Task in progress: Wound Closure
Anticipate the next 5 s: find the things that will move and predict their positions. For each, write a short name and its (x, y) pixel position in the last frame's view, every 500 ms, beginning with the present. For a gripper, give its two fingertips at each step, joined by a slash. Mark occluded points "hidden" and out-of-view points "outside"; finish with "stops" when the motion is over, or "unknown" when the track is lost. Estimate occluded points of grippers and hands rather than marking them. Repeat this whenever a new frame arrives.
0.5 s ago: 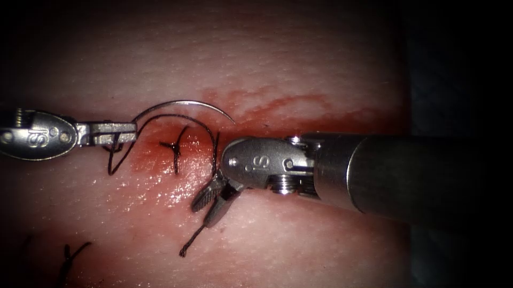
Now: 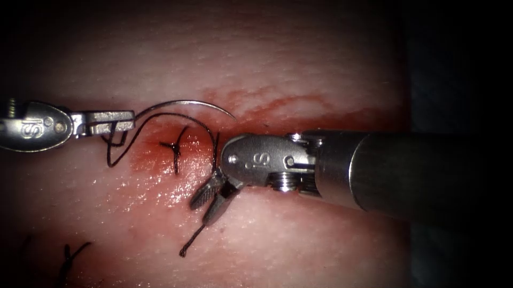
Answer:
black suture thread: (180, 158) (178, 154) (176, 151) (174, 150) (174, 151) (176, 155) (179, 158) (183, 159) (188, 160) (190, 165) (193, 172)
left gripper: (133, 114)/(134, 125) (126, 97)/(129, 108) (119, 80)/(124, 92) (113, 78)/(118, 90) (108, 90)/(114, 102) (120, 112)/(126, 125) (140, 122)/(146, 134) (158, 120)/(163, 131) (177, 117)/(180, 128) (182, 117)/(185, 128) (185, 118)/(187, 129)
right gripper: (192, 208)/(205, 224) (175, 193)/(184, 204) (159, 177)/(163, 185) (149, 148)/(150, 153) (146, 123)/(146, 128) (144, 108)/(143, 114) (141, 106)/(141, 113) (139, 112)/(140, 119) (137, 117)/(138, 126) (145, 142)/(149, 150) (156, 171)/(162, 179)

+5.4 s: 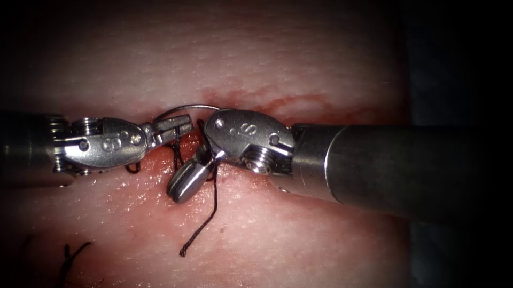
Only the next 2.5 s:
black suture thread: (195, 176) (199, 181) (199, 183) (195, 185) (187, 186) (189, 182)
left gripper: (189, 118)/(191, 130) (190, 119)/(192, 130) (187, 120)/(190, 131) (185, 121)/(187, 132) (182, 121)/(185, 132) (176, 122)/(178, 134)
right gripper: (170, 194)/(179, 202) (172, 204)/(212, 232) (176, 209)/(215, 234) (170, 217)/(207, 244) (175, 227)/(188, 237) (189, 226)/(196, 231)

